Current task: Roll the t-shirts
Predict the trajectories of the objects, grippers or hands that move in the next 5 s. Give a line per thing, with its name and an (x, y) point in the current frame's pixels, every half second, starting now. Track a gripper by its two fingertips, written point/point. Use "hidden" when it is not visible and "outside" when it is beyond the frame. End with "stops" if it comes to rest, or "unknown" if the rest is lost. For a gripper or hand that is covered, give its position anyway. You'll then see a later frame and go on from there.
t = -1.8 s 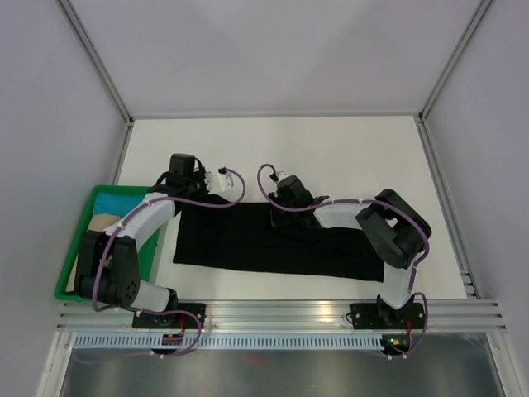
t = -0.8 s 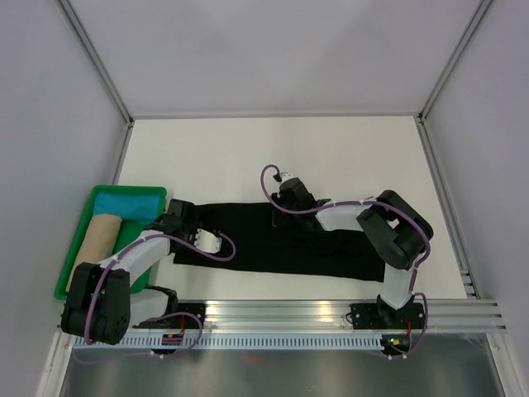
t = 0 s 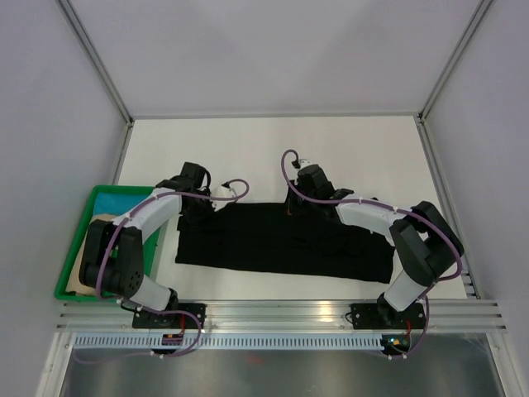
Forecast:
robot's left gripper: (202, 219)/(202, 221) (200, 221)/(205, 228) (176, 221)/(183, 231) (176, 222)/(182, 232) (185, 228)/(185, 229) (184, 223)/(184, 223) (180, 226)/(186, 235) (191, 205)/(194, 207) (189, 203)/(190, 204) (191, 189)/(198, 193) (312, 220)/(312, 235)
robot's right gripper: (282, 209)/(282, 209) (296, 224)/(298, 224) (301, 229)/(310, 226) (310, 244)/(319, 241) (316, 243)/(316, 243) (321, 242)/(321, 242) (317, 249)/(325, 246) (316, 220)/(316, 220) (326, 211)/(326, 211) (339, 199)/(346, 200) (358, 226)/(366, 231)

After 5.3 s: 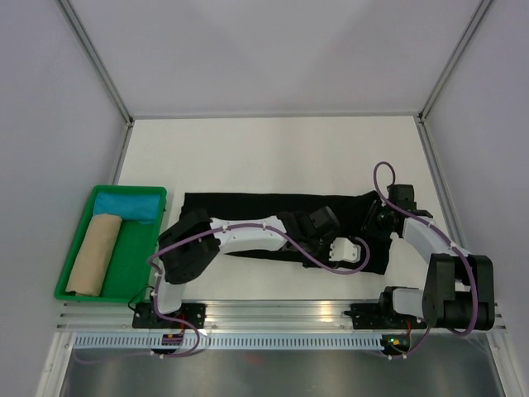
robot's left gripper: (323, 251)/(321, 267) (323, 241)/(321, 254) (326, 230)/(325, 246) (326, 232)/(324, 248) (325, 240)/(325, 240) (314, 226)/(314, 226) (311, 232)/(311, 232) (309, 237)/(309, 237) (304, 241)/(304, 241) (306, 236)/(304, 247) (296, 195)/(300, 201)
robot's right gripper: (358, 230)/(364, 234) (359, 228)/(360, 229) (360, 227)/(360, 227) (360, 227)/(360, 227) (361, 228)/(361, 228) (358, 230)/(358, 230) (358, 244)/(358, 244) (356, 249)/(357, 250) (358, 225)/(369, 231) (368, 203)/(378, 208) (373, 203)/(375, 204)

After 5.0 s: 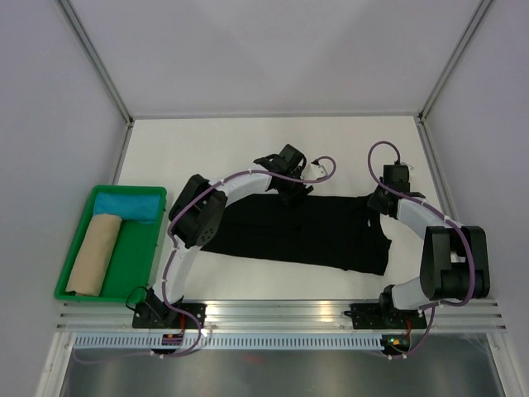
black t-shirt: (288, 229) (288, 228) (288, 228) (288, 227) (289, 226) (289, 226) (289, 226) (291, 223) (291, 220) (288, 214) (285, 207)
robot's left gripper: (296, 198)/(298, 204) (295, 198)/(298, 203) (294, 197)/(298, 203) (294, 197)/(298, 203) (295, 196)/(298, 201) (295, 196)/(298, 201) (296, 196)/(299, 201) (296, 195)/(300, 202) (292, 178)/(297, 187) (238, 189)/(245, 198) (207, 188)/(216, 196)
robot's right gripper: (372, 204)/(375, 205) (371, 209)/(371, 209) (377, 210)/(377, 210) (361, 213)/(369, 217) (370, 216)/(370, 216) (369, 213)/(376, 218) (365, 196)/(365, 196) (371, 185)/(371, 185) (383, 169)/(383, 169) (370, 240)/(370, 240) (371, 205)/(371, 205)

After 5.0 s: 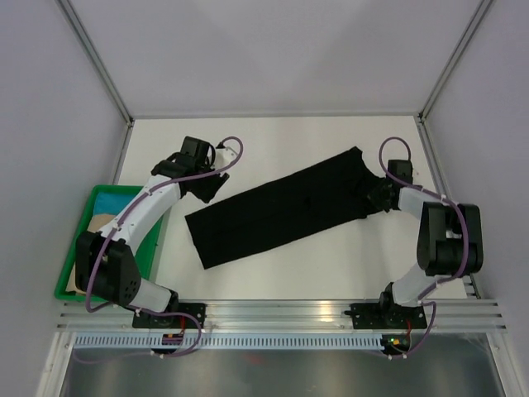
black t-shirt: (285, 207) (283, 195) (284, 195) (286, 196) (285, 203) stops
robot's left gripper: (204, 188)/(214, 196) (199, 210)/(208, 217) (199, 222)/(207, 228) (233, 244)/(236, 254) (241, 263)/(242, 274) (218, 239)/(220, 253) (284, 158)/(289, 172) (306, 173)/(310, 185) (302, 172)/(306, 182) (305, 178)/(305, 178) (300, 173)/(300, 173)
robot's right gripper: (371, 202)/(371, 202) (351, 151)/(351, 151) (361, 164)/(367, 168) (327, 136)/(331, 138) (320, 127)/(328, 130) (339, 136)/(347, 138) (334, 141)/(340, 145) (324, 149)/(326, 150) (325, 149)/(325, 149) (325, 149)/(325, 149) (319, 143)/(319, 143)

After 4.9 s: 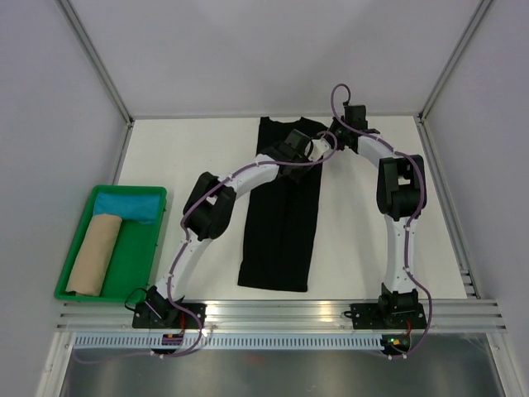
robot's left gripper: (301, 173)/(301, 173) (287, 166)/(287, 166) (285, 161)/(285, 161) (268, 160)/(268, 160) (259, 162)/(259, 162) (257, 162)/(257, 162) (254, 155)/(259, 156) (265, 157)/(269, 158) (263, 166)/(267, 167) stops
robot's right gripper: (320, 143)/(320, 143) (301, 127)/(301, 127) (294, 131)/(294, 131) (284, 130)/(284, 130) (270, 128)/(275, 132) (277, 128)/(278, 129) (281, 136)/(281, 136) (278, 137)/(278, 137) (285, 144)/(285, 144) (287, 130)/(287, 130) (287, 143)/(287, 143)

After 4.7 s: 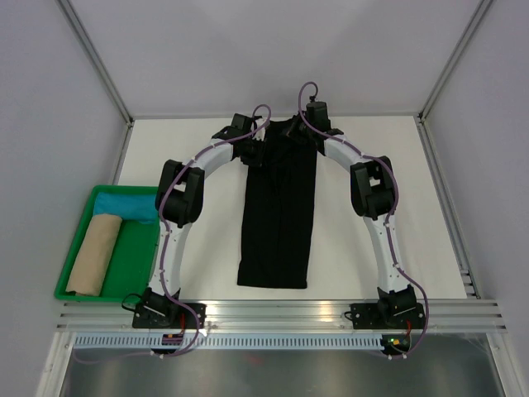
robot's left gripper: (263, 166)/(267, 167) (259, 152)/(269, 156) (236, 146)/(251, 159) (193, 232)/(204, 260) (236, 253)/(231, 277) (249, 266)/(240, 285) (251, 269)/(242, 283) (247, 272)/(234, 288) (247, 277)/(246, 279) (251, 270)/(251, 270) (248, 255)/(248, 255)
robot's right gripper: (283, 133)/(283, 133) (291, 140)/(291, 140) (315, 135)/(326, 136) (307, 225)/(318, 217) (307, 275)/(307, 263) (302, 284)/(300, 273) (302, 293)/(298, 281) (304, 287)/(303, 286) (305, 287)/(305, 287) (306, 278)/(306, 278) (304, 262)/(304, 262)

